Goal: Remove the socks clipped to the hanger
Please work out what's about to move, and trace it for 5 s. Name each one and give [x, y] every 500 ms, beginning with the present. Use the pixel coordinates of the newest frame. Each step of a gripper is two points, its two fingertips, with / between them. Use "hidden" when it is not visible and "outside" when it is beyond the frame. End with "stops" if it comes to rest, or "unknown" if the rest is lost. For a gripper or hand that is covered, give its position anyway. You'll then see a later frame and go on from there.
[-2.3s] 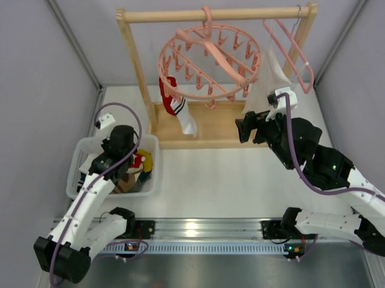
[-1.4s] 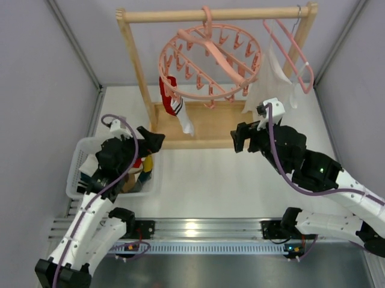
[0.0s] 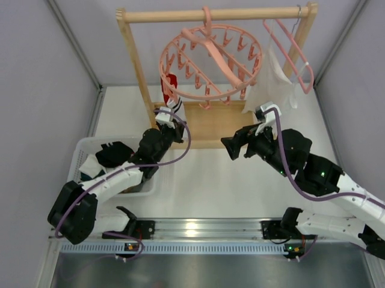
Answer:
red sock: [168, 91] [172, 103] [184, 112] [178, 118] [181, 115] [180, 112] [176, 112] [180, 112] [174, 120] [175, 113] [159, 111]
white sock with black stripes: [179, 117] [196, 120] hidden hidden hidden hidden hidden hidden [158, 147] [151, 155] [142, 160]
robot's left gripper: [185, 122]/[185, 122] [208, 128]/[208, 128] [226, 130]/[226, 130] [226, 130]/[226, 130] [226, 130]/[226, 130] [227, 130]/[227, 130] [227, 130]/[227, 130] [200, 146]/[200, 146] [169, 147]/[169, 147] [139, 141]/[139, 141] [133, 149]/[133, 148]
robot's right gripper: [222, 138]/[242, 127] [232, 127]/[253, 117] [214, 97]/[234, 89] [207, 109]/[224, 100] [204, 113]/[220, 103] [204, 108]/[217, 101] [207, 103]/[211, 101] [204, 107]/[212, 103] [207, 116]/[233, 106] [218, 124]/[244, 114] [217, 125]/[243, 115]

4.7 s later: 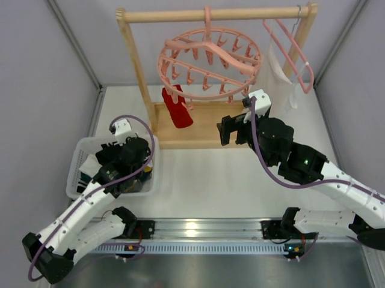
red sock: [177, 107] [166, 105] [178, 95] [178, 91] [174, 92] [169, 95] [165, 96] [166, 95] [168, 96] [185, 114] [204, 135]
white sock with black stripes: [146, 160] [140, 160] [137, 160] stops
robot's left gripper: [137, 144]/[137, 144] [123, 161]/[133, 155] [116, 154]/[134, 141] [147, 128]/[164, 125] [150, 128]/[166, 126] [129, 138]/[149, 132] [128, 145]/[149, 145] [131, 150]/[151, 150] [134, 152]/[154, 153] [134, 151]/[154, 150] [154, 130]/[167, 132]
robot's right gripper: [218, 124]/[244, 114] [217, 126]/[242, 116] [218, 128]/[243, 118] [220, 134]/[244, 123] [210, 147]/[231, 136] [197, 138]/[215, 129] [176, 128]/[191, 117] [165, 109]/[179, 99] [166, 107]/[167, 106] [183, 133]/[183, 133] [201, 152]/[201, 151]

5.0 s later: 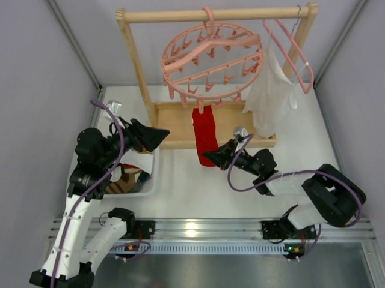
red sock: [205, 136] [216, 135] [220, 137] [222, 138] [222, 139] [221, 140] [221, 141] [227, 157] [228, 165] [217, 161] [183, 154]
robot's left gripper: [155, 128]/[168, 130] [186, 118]/[196, 126] [197, 114]/[213, 123] [196, 106]/[213, 112] [203, 104]/[217, 108] [204, 101]/[212, 104] [208, 103]/[215, 105] [207, 101]/[215, 104] [194, 105]/[214, 110] [156, 125]/[180, 126] [90, 141]/[117, 131]
robot's right gripper: [202, 152]/[203, 152] [215, 148]/[215, 148] [218, 151]/[218, 151] [219, 153]/[219, 152] [219, 154]/[219, 153] [219, 155]/[219, 155] [219, 156]/[219, 156] [221, 161]/[221, 161] [221, 163]/[221, 162] [213, 155]/[213, 155] [175, 151]/[175, 151]

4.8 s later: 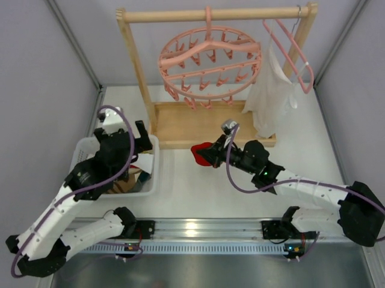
red sock: [203, 154] [151, 154] [112, 166] [121, 160] [119, 161] [123, 163] stops
robot's left gripper: [119, 136]/[145, 131] [69, 147]/[95, 133] [65, 150]/[90, 134] [70, 151]/[95, 135] [74, 151]/[98, 136] [97, 143]/[123, 134] [109, 136]/[133, 130] [105, 138]/[130, 136] [113, 141]/[137, 141] [113, 139]/[137, 139] [115, 137]/[139, 137]
robot's right gripper: [196, 151]/[196, 151] [138, 154]/[138, 153] [103, 168]/[103, 168] [114, 161]/[118, 156] [119, 168]/[127, 157] [150, 158]/[164, 145] [215, 139]/[236, 133] [260, 141]/[287, 138] [283, 140]/[312, 139] [284, 133]/[314, 133] [292, 132]/[321, 133]

